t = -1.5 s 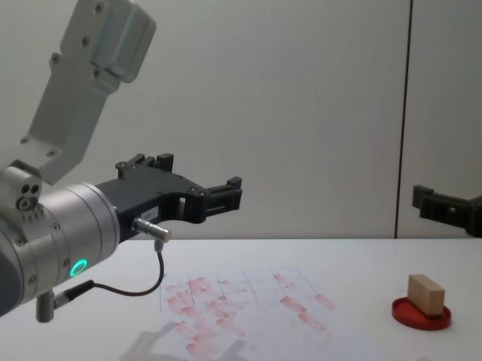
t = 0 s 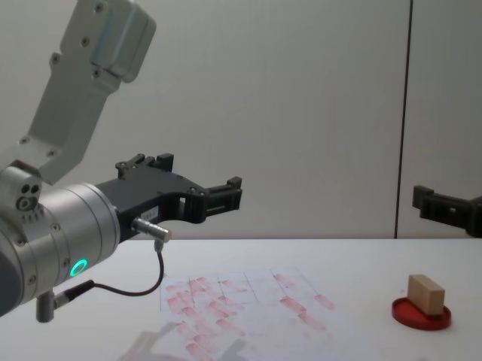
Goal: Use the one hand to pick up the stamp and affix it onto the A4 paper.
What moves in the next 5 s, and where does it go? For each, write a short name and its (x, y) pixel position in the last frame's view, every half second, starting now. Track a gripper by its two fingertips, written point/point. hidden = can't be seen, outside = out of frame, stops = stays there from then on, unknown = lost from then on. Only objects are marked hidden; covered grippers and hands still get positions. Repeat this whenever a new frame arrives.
wooden block stamp: (426, 295) (426, 295) (426, 295) (426, 295) (426, 295) (431, 298) (423, 280) (404, 248) (386, 216) (334, 240) (307, 296)
round red ink pad: (421, 314) (421, 314) (421, 314) (421, 314) (421, 314) (427, 314) (433, 314) (435, 313) (436, 312) (436, 312) hidden
right gripper: (419, 196)/(480, 183) (422, 202)/(480, 190) (424, 236)/(480, 226) (408, 269)/(471, 259) (408, 284)/(448, 278) (416, 294)/(442, 290) (411, 277)/(434, 273) (394, 245)/(416, 240) (376, 212)/(398, 207) (326, 238)/(348, 233) (298, 295)/(320, 289)

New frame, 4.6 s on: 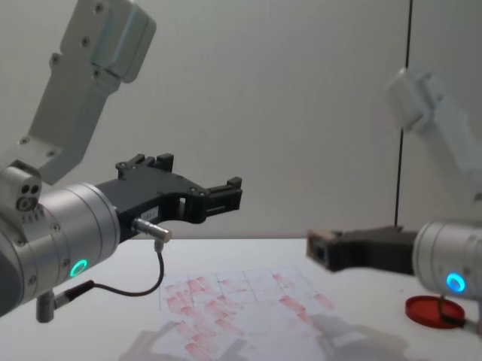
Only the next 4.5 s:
wooden block stamp: (322, 248) (304, 308) (305, 325) (308, 327) (317, 296) (345, 201) (397, 208) (446, 244) (450, 285) (444, 296)
right gripper: (314, 246)/(336, 241) (294, 308)/(316, 301) (294, 328)/(318, 319) (298, 338)/(323, 327) (306, 309)/(333, 299) (335, 209)/(359, 205) (386, 215)/(411, 211) (433, 251)/(459, 247) (434, 291)/(464, 286) (416, 296)/(459, 290)

